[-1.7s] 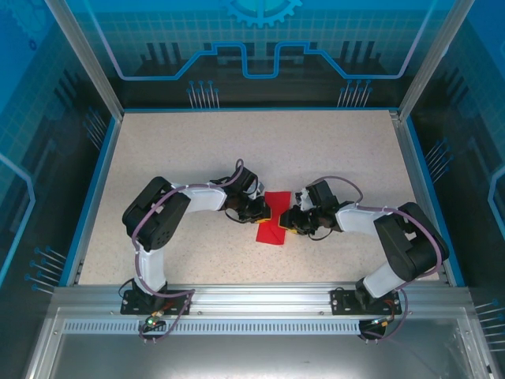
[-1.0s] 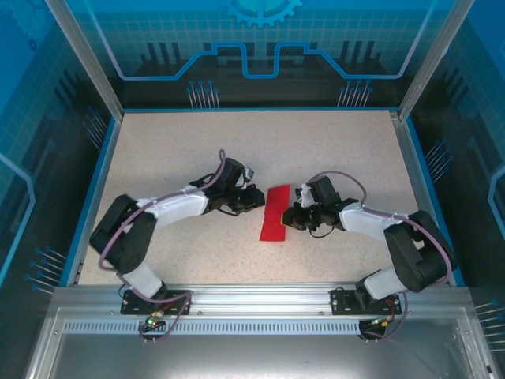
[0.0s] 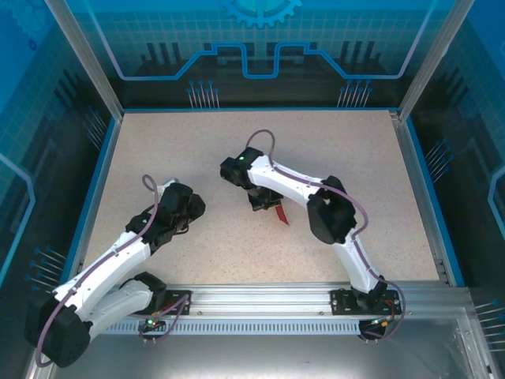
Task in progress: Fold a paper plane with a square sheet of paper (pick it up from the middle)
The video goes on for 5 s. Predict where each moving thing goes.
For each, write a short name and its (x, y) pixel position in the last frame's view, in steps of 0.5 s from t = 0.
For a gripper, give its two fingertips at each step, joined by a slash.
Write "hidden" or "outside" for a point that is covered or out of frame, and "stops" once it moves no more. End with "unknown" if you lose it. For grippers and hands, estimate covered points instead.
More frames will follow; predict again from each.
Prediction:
red paper sheet: (275, 202) (270, 206) (267, 208) (266, 208) (263, 210) stops
robot's left gripper: (190, 207)/(198, 202) (187, 211)/(196, 205) (210, 215)/(220, 210) (225, 211)/(235, 205) (232, 209)/(240, 205) (249, 206)/(253, 205) (251, 211)/(254, 210) stops
robot's right gripper: (277, 205)/(277, 205) (253, 214)/(260, 212) (261, 200)/(267, 201) (267, 208)/(270, 209) (259, 212)/(264, 214) (275, 214)/(281, 217) (274, 221)/(281, 225) (268, 221)/(275, 224) (268, 223)/(274, 226) (265, 220)/(272, 223) (266, 217)/(273, 220)

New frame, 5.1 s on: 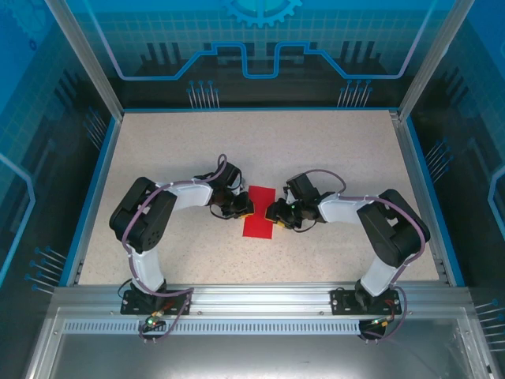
robot's left gripper: (250, 214)/(252, 214) (250, 215)/(252, 214) (250, 215)/(252, 214) (250, 215)/(252, 214) (244, 216)/(252, 214) (255, 231)/(269, 240) (253, 235)/(265, 248) (256, 231)/(260, 235) (254, 228)/(255, 228) stops
robot's right gripper: (267, 217)/(275, 221) (267, 218)/(273, 222) (262, 215)/(269, 219) (261, 207)/(269, 212) (265, 212)/(266, 213) (265, 211)/(266, 212) (264, 210)/(265, 211) (263, 210)/(265, 212) (264, 210)/(268, 213) (266, 201)/(268, 202) (263, 202)/(265, 203)

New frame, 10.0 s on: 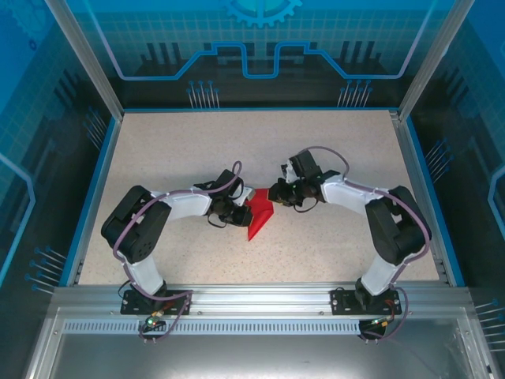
robot's right gripper: (269, 199)/(271, 200) (256, 228)/(256, 228) (251, 231)/(252, 231) (253, 234)/(254, 235) (250, 237)/(251, 238) (251, 238)/(251, 238) (249, 240)/(250, 240) (253, 229)/(253, 229) (255, 230)/(256, 230) (259, 226)/(260, 226) (263, 217)/(263, 217)

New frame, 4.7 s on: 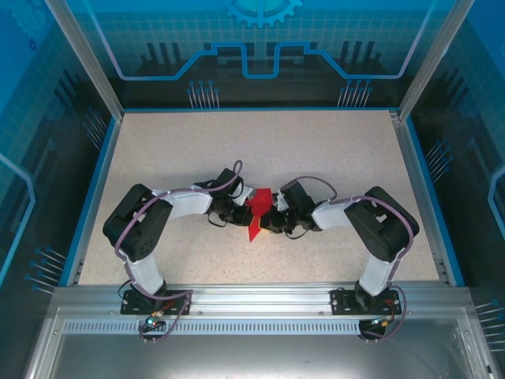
robot's right gripper: (260, 226)/(260, 226) (264, 220)/(264, 220) (268, 211)/(268, 212) (268, 214)/(269, 215) (269, 211)/(270, 211) (271, 208)/(272, 208) (273, 209)/(274, 210) (269, 207)/(270, 208) (268, 214)/(269, 215) (256, 229)/(258, 230) (254, 232)/(256, 233)

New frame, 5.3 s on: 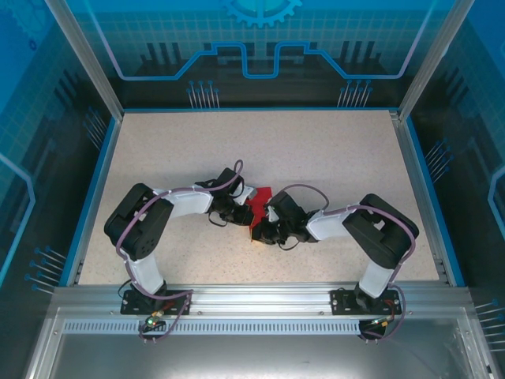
robot's left gripper: (250, 222)/(251, 222) (250, 222)/(251, 222) (250, 222)/(251, 222) (250, 222)/(251, 223) (238, 213)/(249, 215) (253, 213)/(258, 213) (252, 218)/(254, 218) (250, 218)/(252, 218) (249, 217)/(252, 217) (240, 215)/(246, 215) (239, 219)/(250, 221)
robot's right gripper: (251, 237)/(253, 238) (252, 238)/(253, 238) (265, 209)/(266, 210) (267, 213)/(268, 214) (267, 213)/(268, 214) (266, 211)/(268, 212) (273, 212)/(278, 215) (265, 210)/(271, 213) (260, 210)/(265, 212) (259, 212)/(260, 212) (257, 211)/(259, 212)

